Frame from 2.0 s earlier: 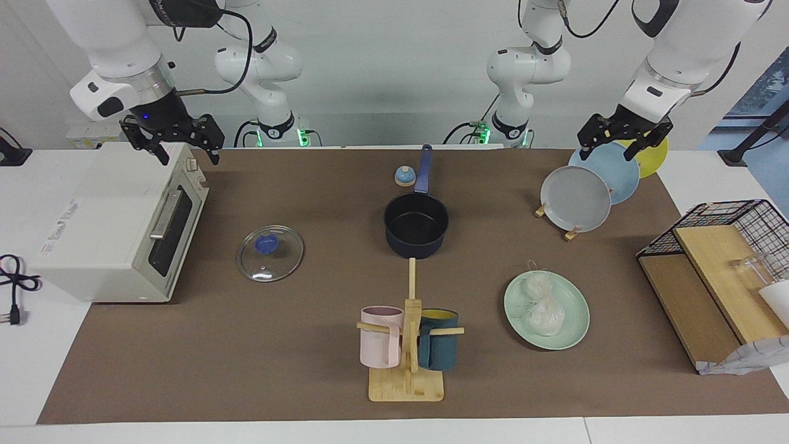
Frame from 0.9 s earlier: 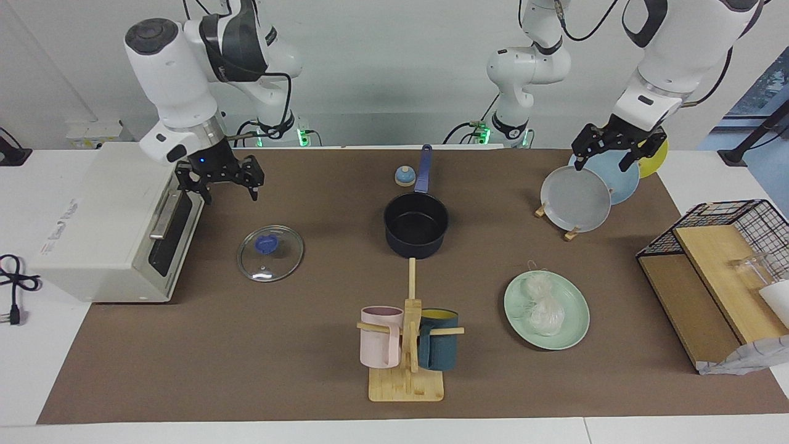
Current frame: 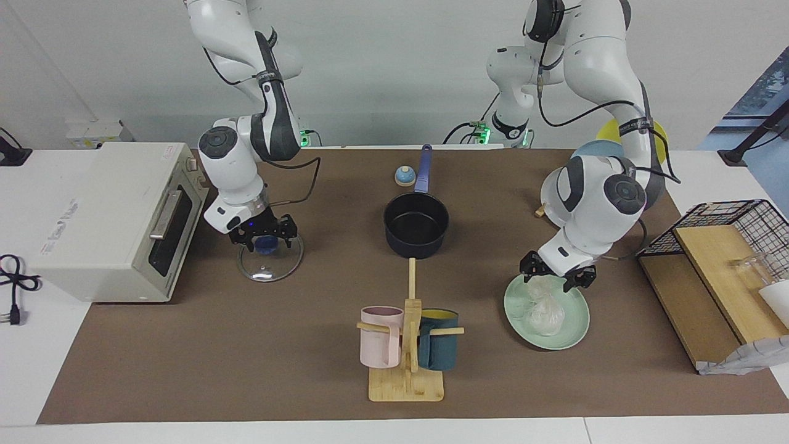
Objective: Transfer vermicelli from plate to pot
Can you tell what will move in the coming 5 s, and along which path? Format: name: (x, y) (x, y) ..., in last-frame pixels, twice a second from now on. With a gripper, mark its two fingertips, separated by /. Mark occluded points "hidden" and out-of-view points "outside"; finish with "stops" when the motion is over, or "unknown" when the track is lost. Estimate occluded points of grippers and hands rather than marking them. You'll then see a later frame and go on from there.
white vermicelli bundle: (542, 306) (542, 306) (544, 301) (535, 261) (493, 203) (422, 204) (417, 222) stops
glass lid with blue knob: (270, 253) (270, 253) (270, 253) (270, 253) (270, 253) (271, 253) (269, 248) (269, 236) (324, 222) (397, 215) (413, 222)
robot's left gripper: (529, 282)/(565, 290) (528, 295)/(563, 305) (545, 301)/(554, 304) (544, 255)/(553, 257) (488, 180)/(497, 182) (419, 194)/(427, 195) (412, 219)/(420, 219) (413, 226)/(430, 228) (491, 202)/(529, 204) (566, 184)/(607, 184) (571, 164)/(613, 165)
robot's right gripper: (255, 251)/(289, 247) (256, 249)/(290, 245) (256, 249)/(290, 243) (255, 249)/(288, 242) (255, 249)/(285, 243) (259, 250)/(282, 244) (257, 246)/(280, 240) (250, 232)/(275, 225) (309, 213)/(335, 209) (390, 205)/(415, 204) (404, 215)/(428, 215)

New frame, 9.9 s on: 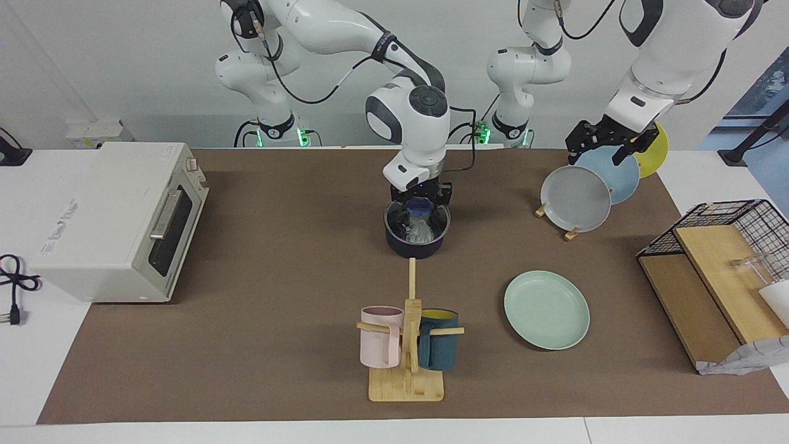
robot's right gripper: (407, 212)/(434, 214) (358, 221)/(396, 224) (253, 190)/(297, 193) (178, 175)/(223, 177) (180, 176)/(224, 178) (179, 173)/(222, 175) (187, 161)/(230, 162) (180, 166)/(224, 167) stops

